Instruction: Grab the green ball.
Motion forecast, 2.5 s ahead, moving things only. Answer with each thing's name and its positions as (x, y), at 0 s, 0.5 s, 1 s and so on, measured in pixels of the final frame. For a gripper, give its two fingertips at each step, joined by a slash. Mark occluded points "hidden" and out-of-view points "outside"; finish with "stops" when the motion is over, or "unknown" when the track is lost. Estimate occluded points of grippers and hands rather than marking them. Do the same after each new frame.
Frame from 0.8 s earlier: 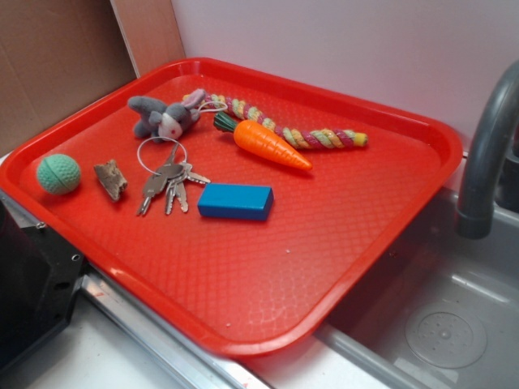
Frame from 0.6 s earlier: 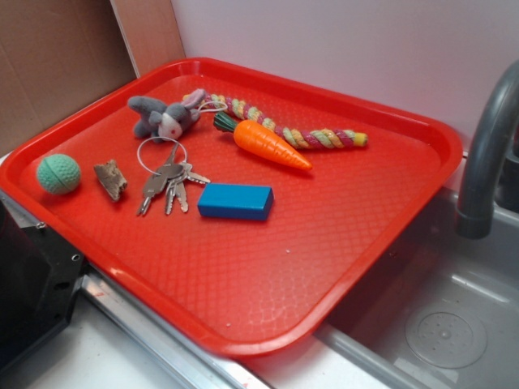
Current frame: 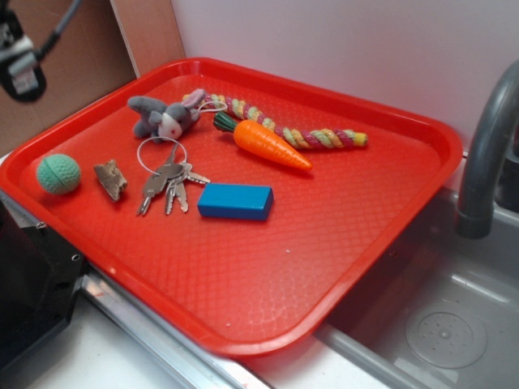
green dimpled ball: (58, 174) (58, 174) (61, 171) (52, 163) (77, 80) (105, 0)
robot's right gripper: (4, 66)/(33, 90) (45, 158)/(66, 185) (63, 166)/(82, 192) (61, 164)/(74, 181) (67, 61)/(82, 75) outside/(128, 5)

